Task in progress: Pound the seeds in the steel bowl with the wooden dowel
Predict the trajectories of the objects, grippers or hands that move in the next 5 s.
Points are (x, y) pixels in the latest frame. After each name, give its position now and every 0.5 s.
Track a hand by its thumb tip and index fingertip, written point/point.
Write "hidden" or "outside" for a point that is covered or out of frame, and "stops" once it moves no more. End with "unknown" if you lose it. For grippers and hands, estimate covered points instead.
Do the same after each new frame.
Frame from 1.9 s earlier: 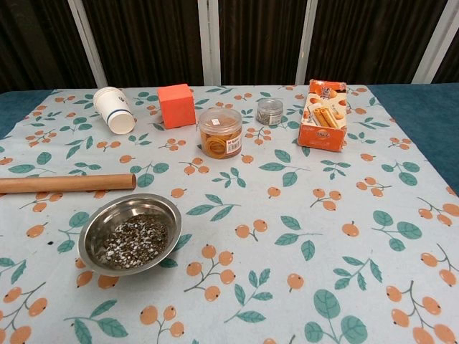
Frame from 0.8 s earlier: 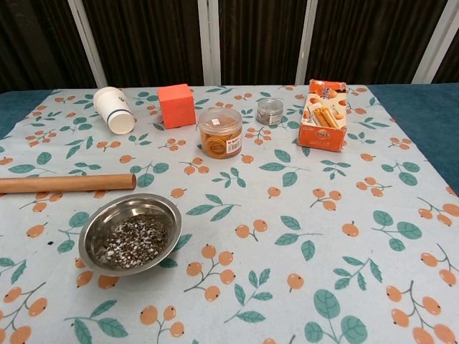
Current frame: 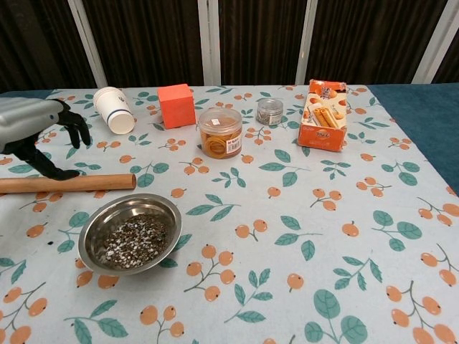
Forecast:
wooden dowel: (60, 184) (60, 184) (60, 184) (61, 201) (57, 176) (80, 128) (109, 110) (128, 120) (148, 146) (142, 171) (134, 173)
five-fingered robot hand: (78, 173)/(77, 147) (109, 186)/(103, 166) (114, 193)/(107, 174) (122, 190)/(104, 173) (121, 145)/(93, 131) (136, 78)/(105, 51) (151, 51)/(127, 8) (161, 64)/(159, 9) (181, 99)/(179, 49) (174, 133)/(174, 76) (167, 134)/(167, 75)

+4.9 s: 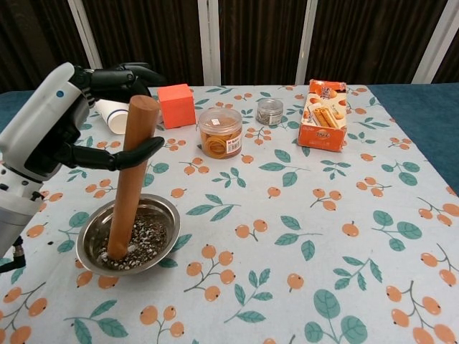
wooden dowel: (131, 179) (148, 150) (149, 164) (137, 171) (142, 169) (138, 166) (131, 135) (129, 117) (61, 107) (44, 135) (47, 162)
five-fingered robot hand: (164, 140)/(164, 81) (180, 107)/(177, 50) (181, 125)/(179, 66) (167, 133)/(167, 73) (173, 129)/(172, 70) (171, 125)/(169, 67) (167, 88)/(163, 27) (170, 69)/(163, 5) (127, 86)/(104, 52) (112, 128)/(85, 106) (106, 160)/(90, 141)

